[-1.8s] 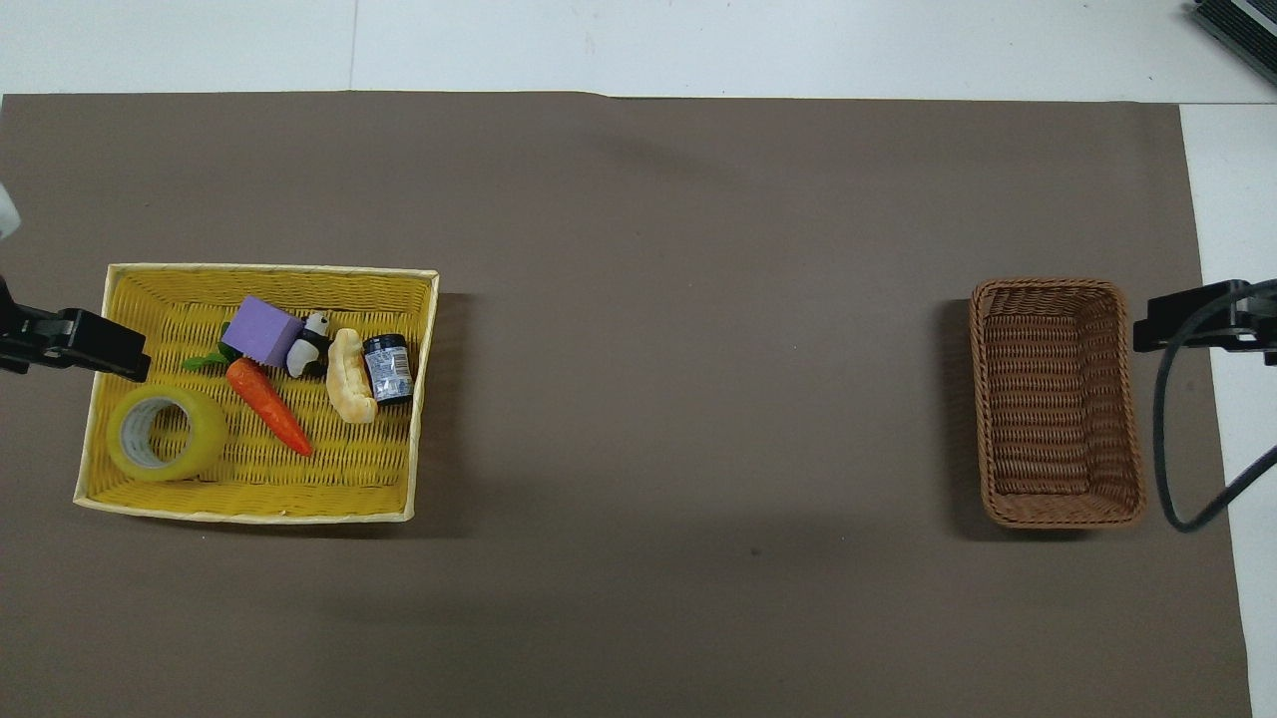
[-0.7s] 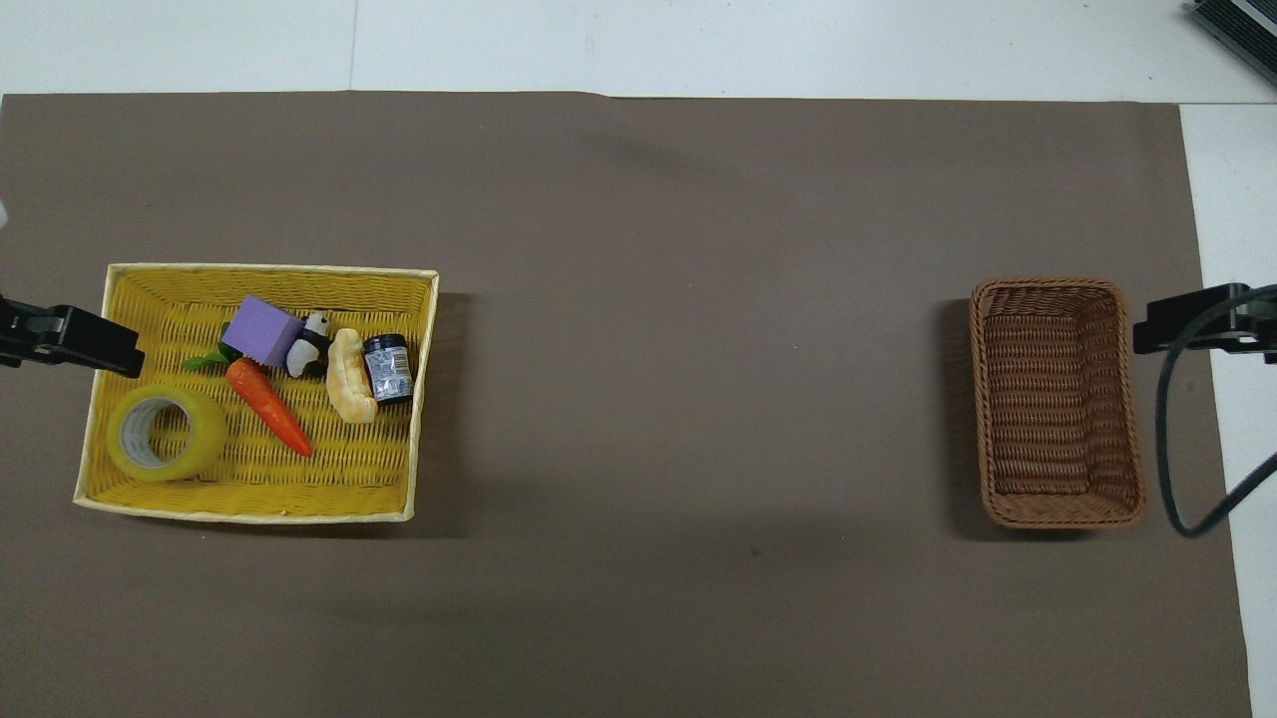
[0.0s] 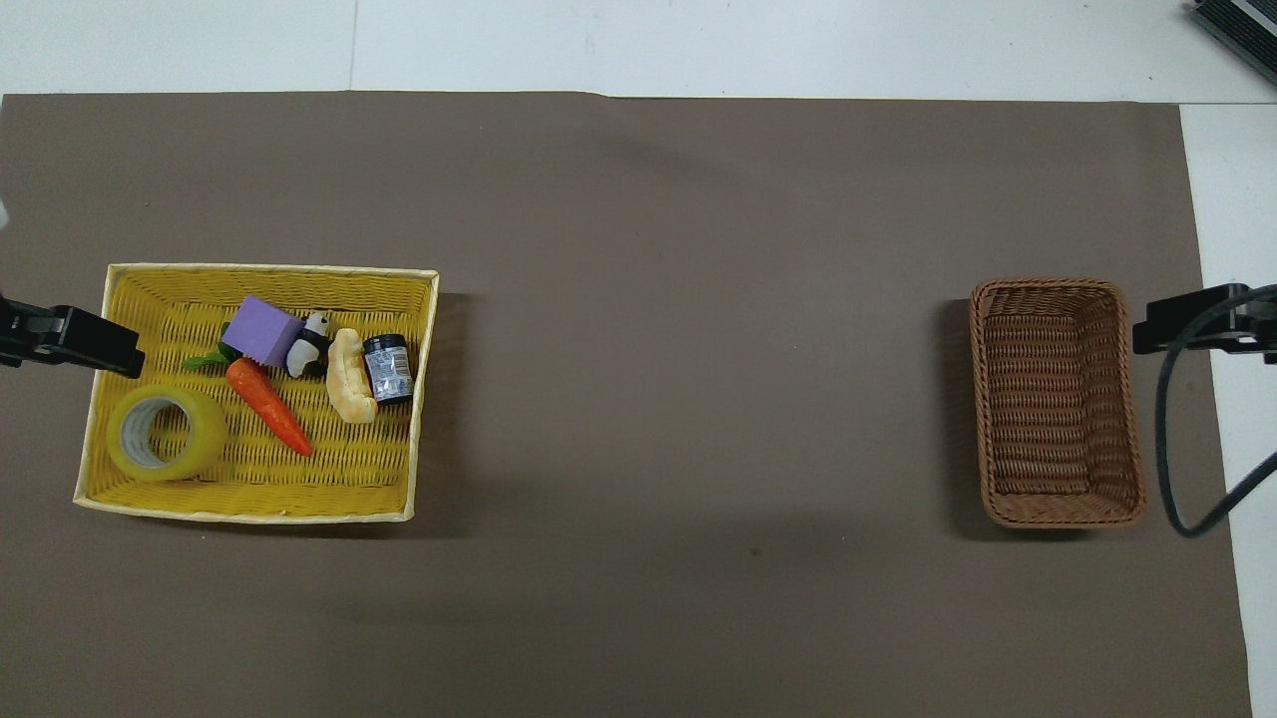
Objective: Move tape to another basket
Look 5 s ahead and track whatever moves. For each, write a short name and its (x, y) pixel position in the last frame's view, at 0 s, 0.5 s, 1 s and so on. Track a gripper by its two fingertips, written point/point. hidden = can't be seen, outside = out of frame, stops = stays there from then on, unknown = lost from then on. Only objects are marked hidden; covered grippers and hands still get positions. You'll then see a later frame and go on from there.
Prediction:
robot's left gripper: (129, 362)/(16, 353) (129, 362)/(16, 353) (129, 361)/(16, 352) (129, 361)/(16, 351) (128, 361)/(15, 351) (128, 361)/(14, 351) (122, 363)/(9, 351) (128, 361)/(18, 349) (136, 361)/(32, 349) (171, 365)/(80, 353) (208, 372)/(129, 358)

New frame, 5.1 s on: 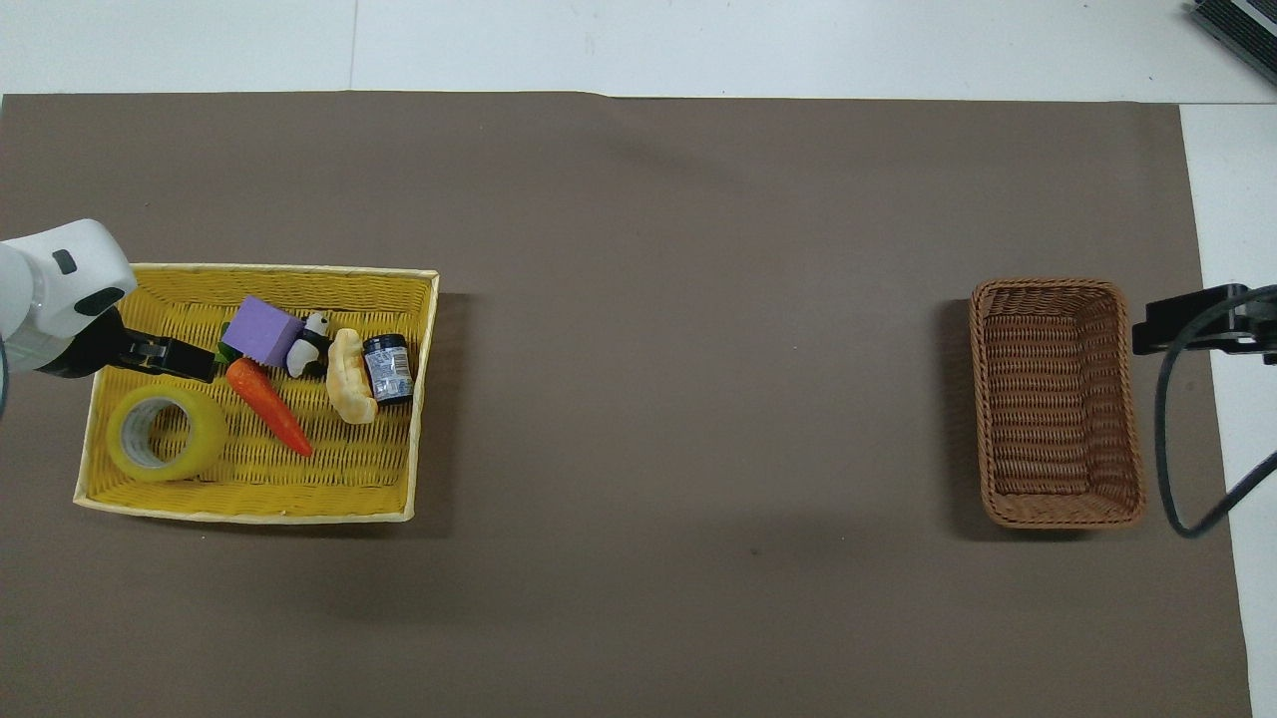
yellow tape roll: (166, 431) (166, 431) (166, 431) (166, 431) (169, 435) (163, 423) (192, 379) (337, 345) (533, 355) (635, 387) (738, 424)
robot's left gripper: (207, 374)/(129, 358) (206, 414)/(150, 391) (188, 423)/(134, 394) (139, 421)/(102, 379) (157, 419)/(139, 396) (134, 409)/(123, 397) (170, 360)/(154, 352) (350, 331)/(332, 331) (532, 363)/(514, 365) (658, 398)/(640, 400) (729, 425)/(710, 426)
robot's right gripper: (1260, 345)/(1140, 336) (1260, 345)/(1140, 336) (1260, 345)/(1140, 337) (1260, 345)/(1140, 337) (1260, 345)/(1140, 337) (1260, 345)/(1140, 337) (1272, 347)/(1152, 335) (1233, 352)/(1118, 342) (1066, 342)/(971, 331) (932, 359)/(858, 338) (837, 385)/(777, 364)

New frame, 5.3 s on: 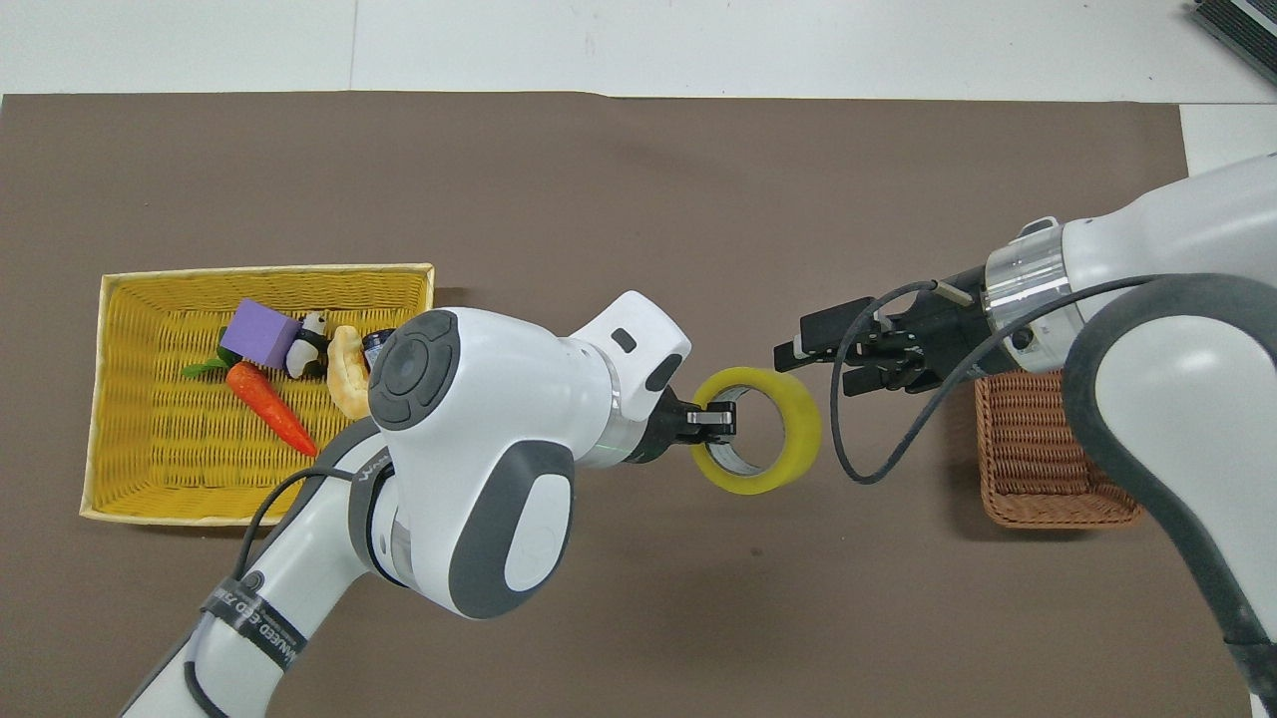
yellow tape roll: (756, 431) (789, 408) (801, 404) (815, 403) (898, 383) (1017, 360) (1044, 378) (1047, 393) (1046, 391) (1053, 382) (1062, 375)
robot's left gripper: (750, 419)/(731, 421) (756, 400)/(737, 403) (776, 388)/(730, 397) (740, 327)/(661, 357) (556, 302)/(478, 329) (348, 304)/(261, 309) (205, 329)/(101, 310) (150, 343)/(43, 326) (149, 341)/(40, 330) (144, 338)/(32, 335) (141, 338)/(29, 335)
robot's right gripper: (836, 393)/(778, 377) (828, 407)/(783, 396) (798, 406)/(796, 406) (799, 404)/(799, 404) (883, 376)/(883, 376) (1017, 361)/(1017, 361) (1032, 381)/(1032, 381) (1032, 392)/(1026, 392) (1061, 383)/(1034, 383) (1093, 349)/(1060, 350) (1128, 288)/(1066, 290)

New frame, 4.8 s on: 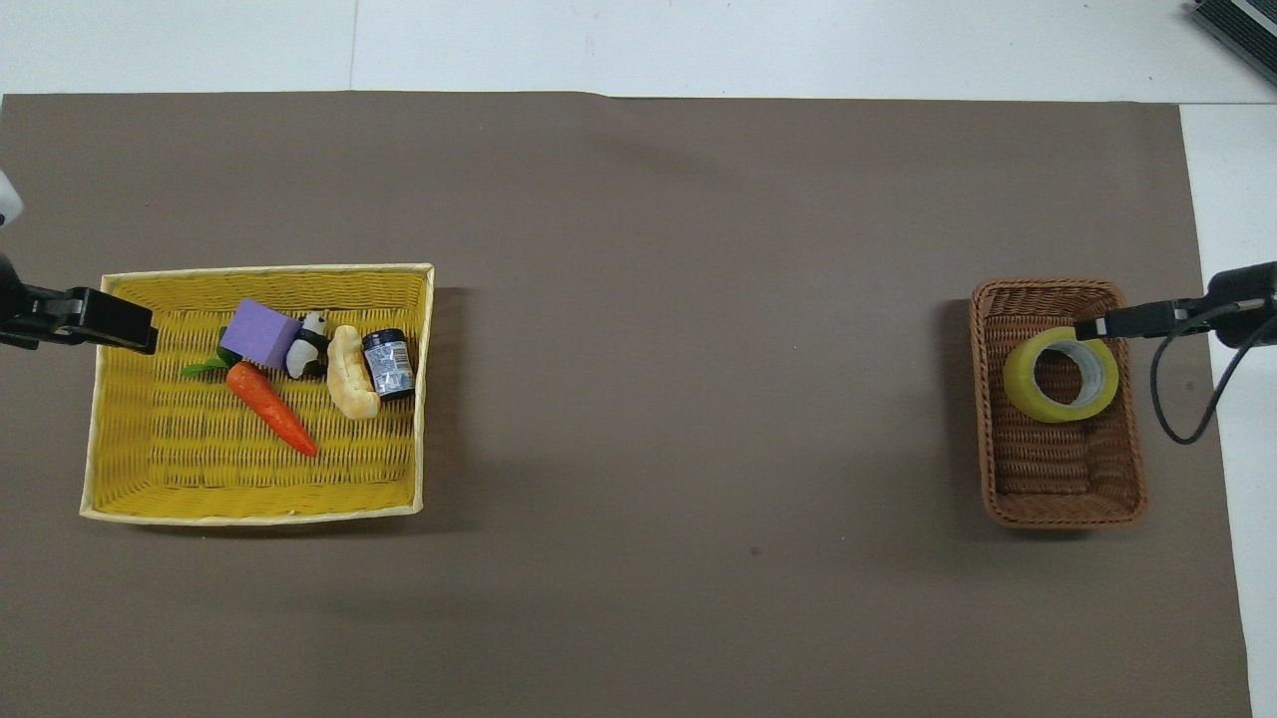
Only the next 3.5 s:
robot's right gripper: (1128, 304)/(1074, 306) (1126, 268)/(1047, 264) (1150, 285)/(1056, 271) (1254, 317)/(1141, 297) (1270, 341)/(1154, 321) outside/(1191, 374) outside/(1180, 381) outside/(1181, 380)

